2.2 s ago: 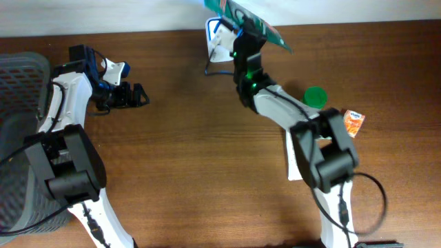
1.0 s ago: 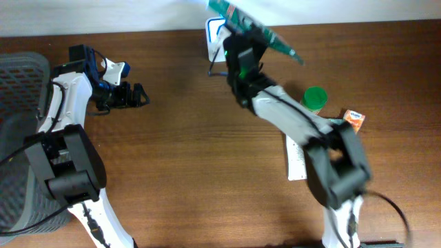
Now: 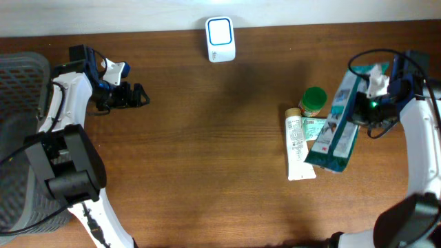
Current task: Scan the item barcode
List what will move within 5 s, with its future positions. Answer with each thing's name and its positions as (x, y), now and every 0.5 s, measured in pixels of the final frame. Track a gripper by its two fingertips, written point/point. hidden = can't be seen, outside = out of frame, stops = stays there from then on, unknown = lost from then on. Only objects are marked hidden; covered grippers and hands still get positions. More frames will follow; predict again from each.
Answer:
green and white flat packet: (347, 116) (333, 134) (336, 140) stops
robot's left gripper: (122, 102)/(147, 99) (122, 102)/(147, 99) (122, 102)/(147, 99) (122, 102)/(147, 99) (122, 102)/(147, 99) (122, 102)/(147, 99) (122, 102)/(147, 99) (122, 102)/(147, 99) (122, 102)/(147, 99) (122, 102)/(147, 99) (125, 85)/(153, 86)
robot's right gripper: (344, 119)/(344, 119) (328, 125)/(352, 134) (327, 109)/(361, 112) (299, 113)/(333, 107) (296, 113)/(331, 106) (304, 120)/(343, 107) (302, 144)/(345, 130) (292, 153)/(331, 139) (288, 160)/(323, 146) stops

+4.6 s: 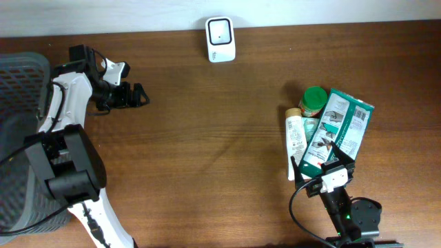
robot's left gripper: (122, 102)/(147, 99) (131, 72)/(162, 78) (115, 25)/(158, 45) (110, 125)/(158, 140) (124, 148)/(164, 160) (131, 153)/(167, 166) stops

